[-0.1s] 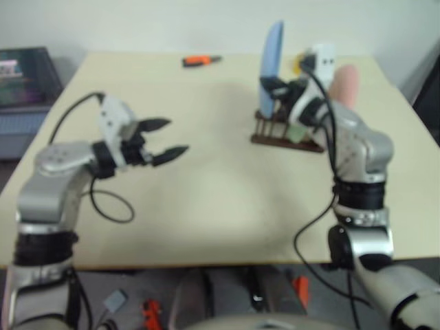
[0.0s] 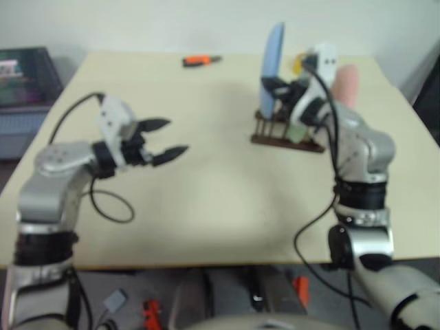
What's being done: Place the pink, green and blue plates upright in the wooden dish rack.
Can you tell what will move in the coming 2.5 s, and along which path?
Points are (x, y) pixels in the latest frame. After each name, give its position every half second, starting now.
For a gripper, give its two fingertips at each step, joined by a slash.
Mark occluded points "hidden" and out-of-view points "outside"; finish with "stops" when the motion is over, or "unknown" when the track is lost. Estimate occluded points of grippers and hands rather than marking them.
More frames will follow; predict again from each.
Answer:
blue plate: (272, 71) (271, 81) (271, 91) (270, 97) stops
left gripper: (171, 121)/(188, 146) (170, 121)/(188, 146) (170, 121)/(187, 146) (163, 121)/(182, 146) (138, 118)/(158, 145) (115, 120)/(137, 144)
right gripper: (261, 79)/(274, 78) (262, 80)/(279, 79) (262, 81)/(284, 79) (281, 89)/(306, 84) (360, 131)/(379, 118) (397, 148)/(415, 133)

